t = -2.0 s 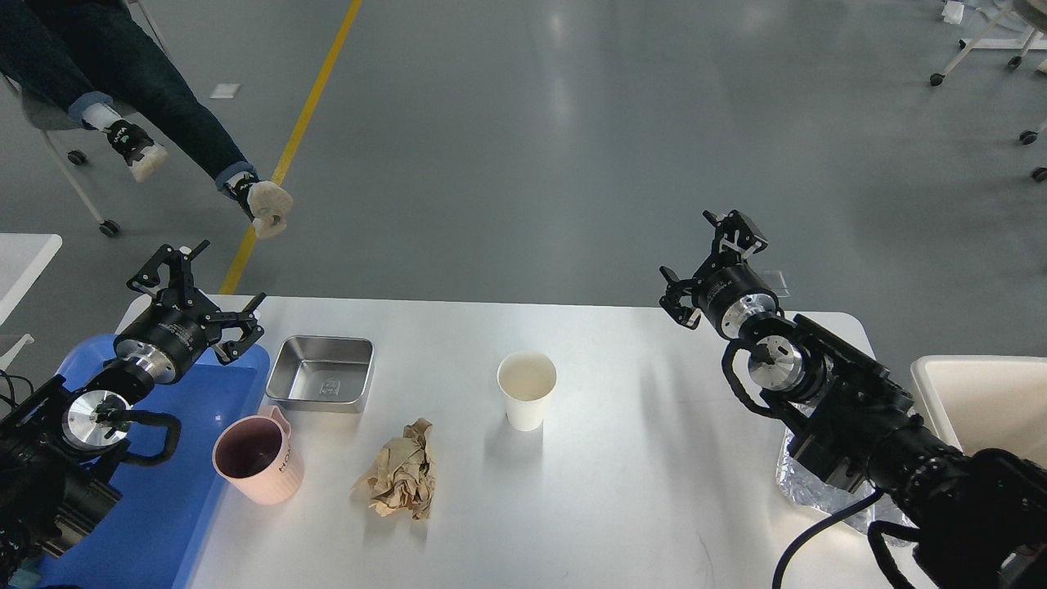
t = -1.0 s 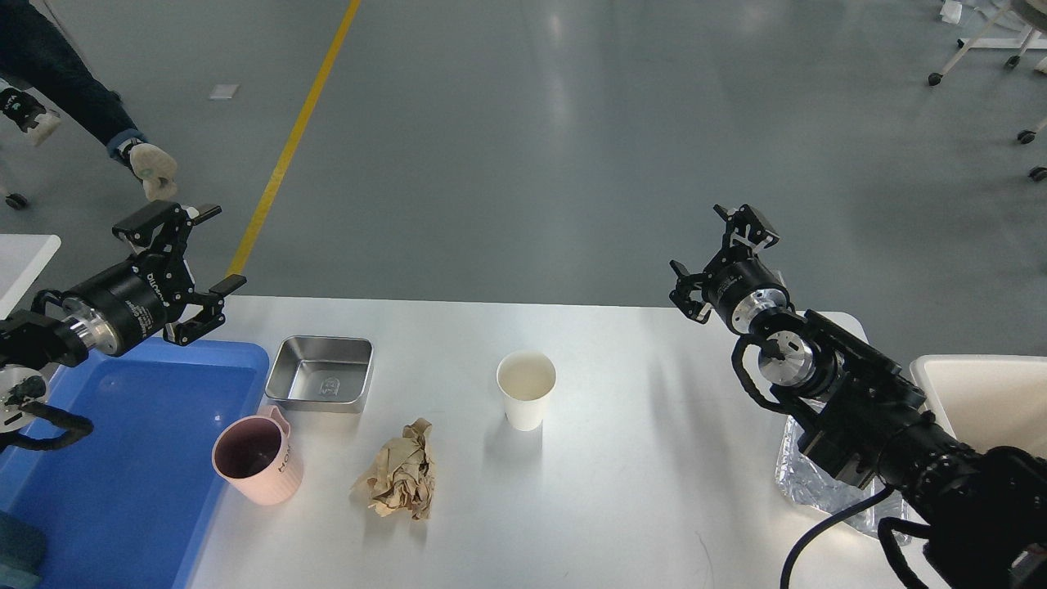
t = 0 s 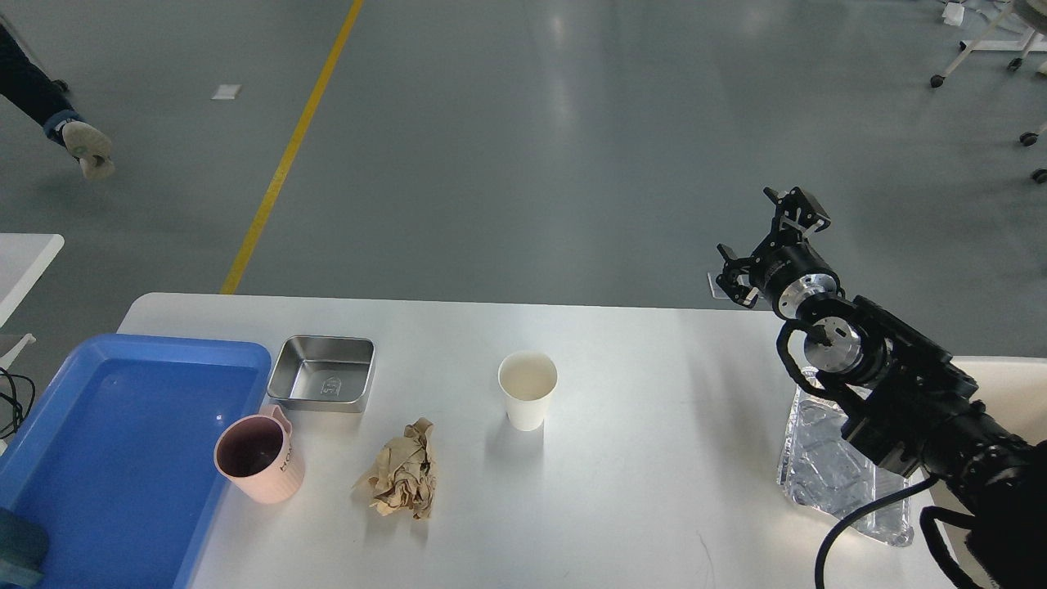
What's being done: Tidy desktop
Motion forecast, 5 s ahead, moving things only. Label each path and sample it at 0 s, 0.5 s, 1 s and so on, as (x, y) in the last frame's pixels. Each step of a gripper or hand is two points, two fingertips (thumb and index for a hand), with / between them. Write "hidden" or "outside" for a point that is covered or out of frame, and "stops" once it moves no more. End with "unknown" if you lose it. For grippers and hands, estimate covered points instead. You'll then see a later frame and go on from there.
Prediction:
pink mug: (259, 458) (259, 458) (259, 458) (259, 458) (259, 458) (259, 458) (260, 458) (253, 456) (265, 451) (306, 445) (318, 412)
robot's left gripper: outside outside (47, 399)/outside (184, 424)/(117, 462) (234, 425)/(170, 460) (261, 432)/(205, 460) (232, 461)/(219, 467) (212, 466)/(212, 466) (218, 461)/(218, 461) (269, 448)/(269, 448) (284, 411)/(284, 411)
robot's right gripper: (765, 187)/(723, 239) (767, 183)/(725, 235) (766, 187)/(725, 239) (766, 186)/(724, 238) (766, 188)/(724, 240) (775, 188)/(733, 240) (775, 188)/(733, 240) (776, 191)/(734, 242) (776, 191)/(734, 243) (790, 188)/(748, 240) (805, 185)/(762, 237)

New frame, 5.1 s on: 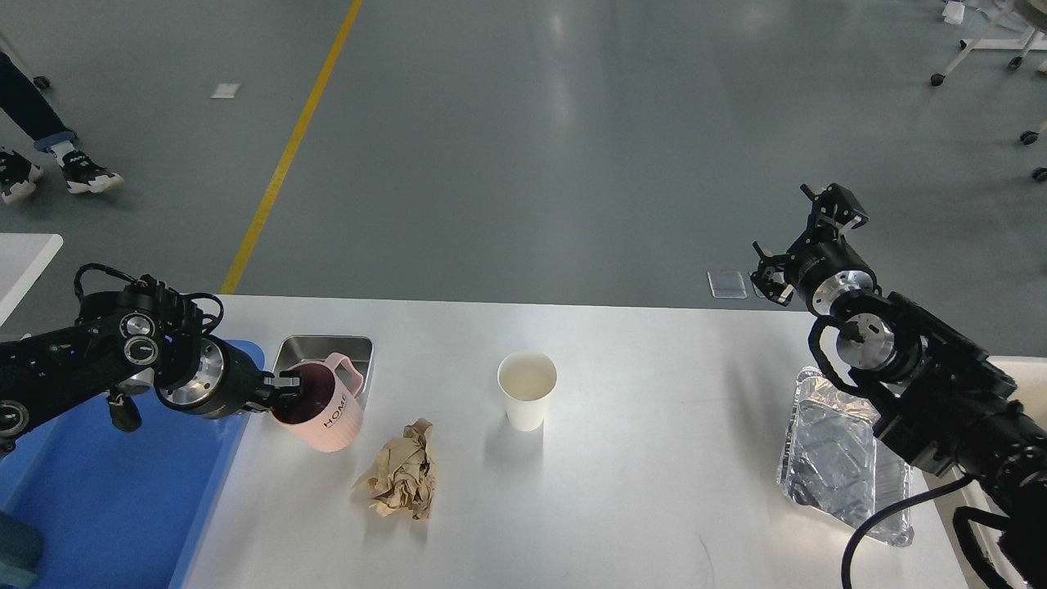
pink mug: (319, 404) (226, 338) hidden hidden hidden (59, 508) (81, 539) (93, 545) stops
robot's left gripper: (284, 402)/(284, 402) (179, 336)/(179, 336) outside outside outside (14, 535)/(14, 535) (34, 565)/(34, 565) (48, 564)/(42, 568) (69, 534)/outside (96, 459)/(28, 514) (129, 348)/(79, 387)

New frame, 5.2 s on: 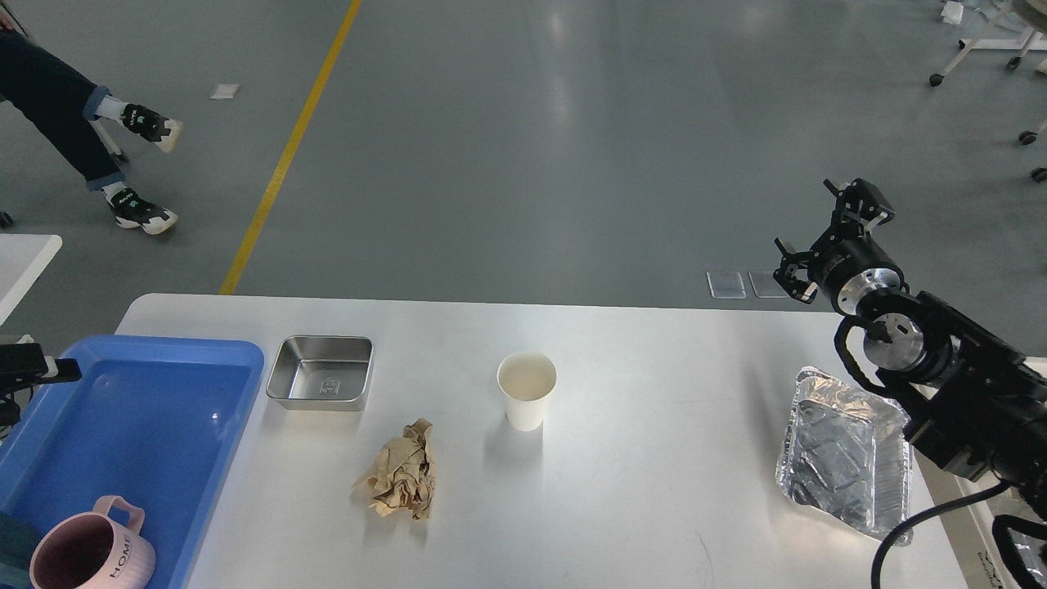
small steel container: (321, 373) (321, 373) (321, 373) (321, 373) (321, 373) (321, 373) (321, 373) (322, 373) (329, 372) (338, 370) (346, 364)
human hand on the right: (7, 20)/(16, 33) outside outside outside outside outside (21, 15)/(31, 29) (41, 25)/(52, 41) (58, 34)/(70, 51) stops
robot's left gripper: (79, 362)/(23, 402) outside outside (165, 314)/(106, 349) (278, 320)/(227, 351) (280, 335)/(231, 368) (300, 345)/(255, 375) (302, 363)/(268, 382) (301, 380)/(279, 391) (297, 394)/(297, 394) (308, 393)/(308, 393)
robot's right gripper: (826, 179)/(781, 232) (830, 177)/(786, 231) (828, 176)/(783, 230) (829, 184)/(785, 237) (829, 187)/(785, 241) (828, 193)/(784, 246) (831, 199)/(787, 252) (831, 205)/(788, 257) (833, 207)/(790, 259) (837, 206)/(794, 259) (844, 207)/(800, 259)

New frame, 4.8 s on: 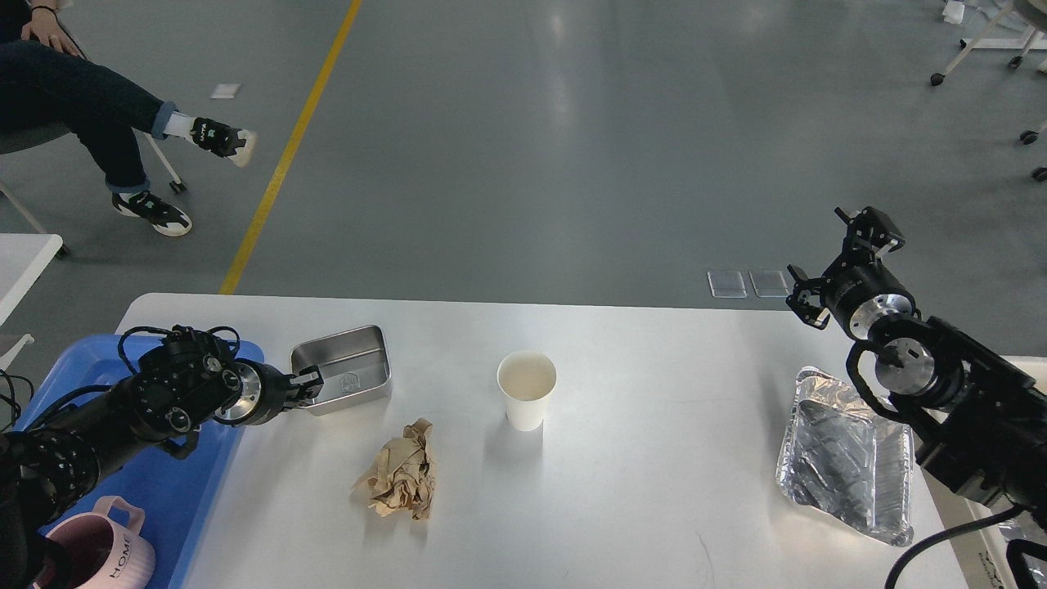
small steel container: (342, 368) (352, 358) (165, 357) (0, 310) (13, 312) (74, 341) (108, 374) (118, 386) (128, 399) stops
human hand on the right: (67, 39)/(79, 56) (57, 31)/(69, 48) (33, 20)/(43, 36) (16, 11)/(26, 25) outside outside outside (7, 9)/(16, 21) (26, 19)/(36, 35) (43, 27)/(55, 43) (63, 36)/(75, 52)
robot's left gripper: (302, 396)/(302, 396) (303, 381)/(303, 381) (115, 384)/(115, 384) outside outside (53, 392)/(53, 392) (85, 426)/(85, 426) (96, 433)/(96, 433) (105, 446)/(103, 450) (102, 426)/(76, 460) (116, 352)/(89, 411)

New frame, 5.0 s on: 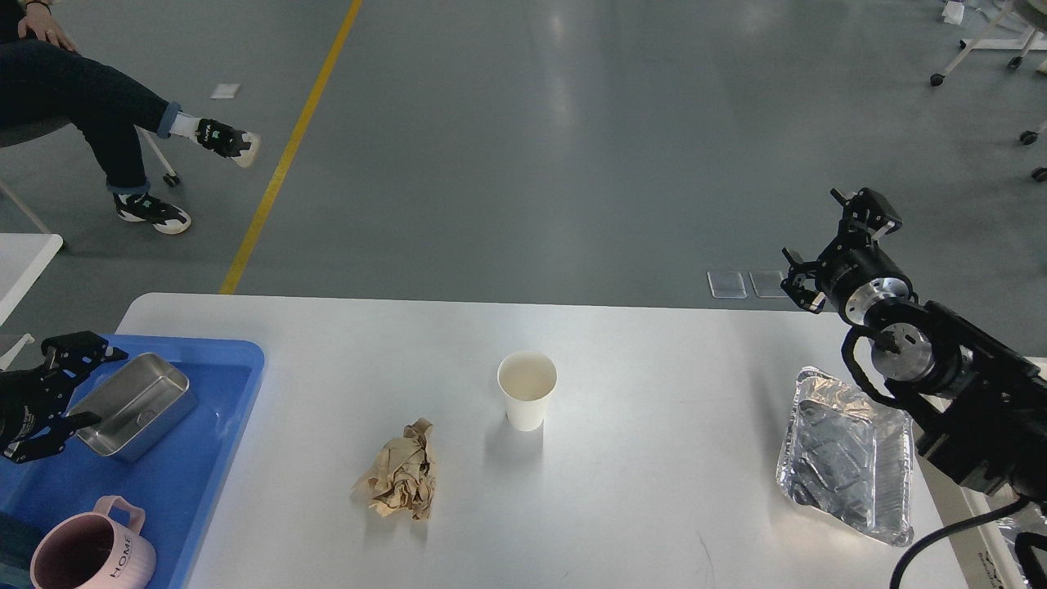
human hand on the right: (64, 36)/(75, 52) (60, 32)/(71, 48) (55, 27)/(66, 44) (47, 25)/(59, 42) (31, 21)/(41, 37) (15, 18)/(25, 34) (10, 16)/(19, 31) (16, 17)/(25, 32) (31, 19)/(41, 34) (44, 20)/(54, 36) (56, 21)/(67, 37)
robot's left gripper: (117, 349)/(91, 409) (127, 139)/(143, 203) (197, 141)/(262, 188) (233, 167)/(295, 212) (231, 179)/(293, 222) (206, 221)/(266, 264) (199, 227)/(258, 271) (199, 234)/(257, 277) (198, 242)/(257, 285) (198, 252)/(257, 295) (198, 260)/(256, 303)
robot's right gripper: (834, 189)/(790, 242) (835, 186)/(791, 240) (787, 174)/(747, 230) (691, 207)/(681, 266) (724, 256)/(735, 312) (978, 336)/(1034, 374) (1035, 362)/outside (992, 371)/outside (903, 365)/(968, 364) (853, 392)/(913, 377) (824, 398)/(879, 375)

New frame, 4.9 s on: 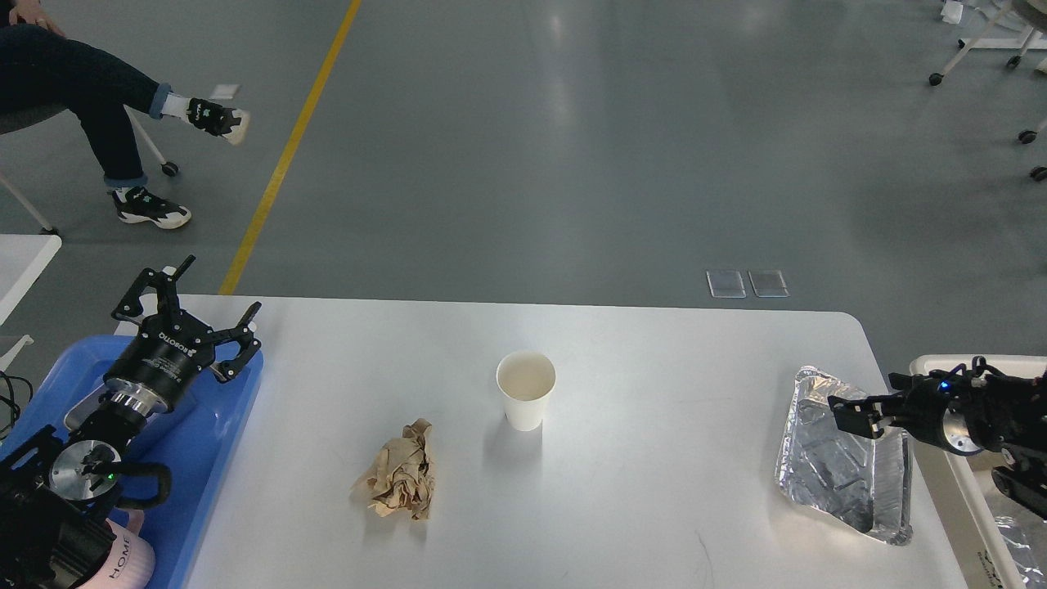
human hand on the right: (54, 21)/(65, 38) (63, 21)/(74, 36) (67, 21)/(77, 36) (67, 21)/(77, 36) (69, 21)/(78, 36) (67, 21)/(77, 36) (67, 21)/(77, 36) (75, 23)/(86, 38) (74, 24)/(85, 41) (117, 39)/(130, 54) (154, 49)/(167, 62)
human hand on the left: outside outside outside outside outside outside outside outside outside (28, 98)/(38, 118) (69, 113)/(79, 134)
robot's left gripper: (198, 260)/(256, 302) (196, 269)/(254, 311) (194, 278)/(252, 320) (195, 281)/(253, 323) (196, 281)/(254, 322) (194, 282)/(252, 323) (182, 290)/(241, 331) (180, 292)/(239, 332) stops
robot's right gripper: (826, 398)/(883, 377) (817, 402)/(866, 367) (814, 400)/(860, 362) (804, 403)/(849, 365) (795, 407)/(840, 369) (817, 403)/(863, 365) (809, 396)/(856, 358) (810, 398)/(859, 364) (833, 408)/(852, 391) (855, 403)/(862, 397) (878, 414)/(878, 414)

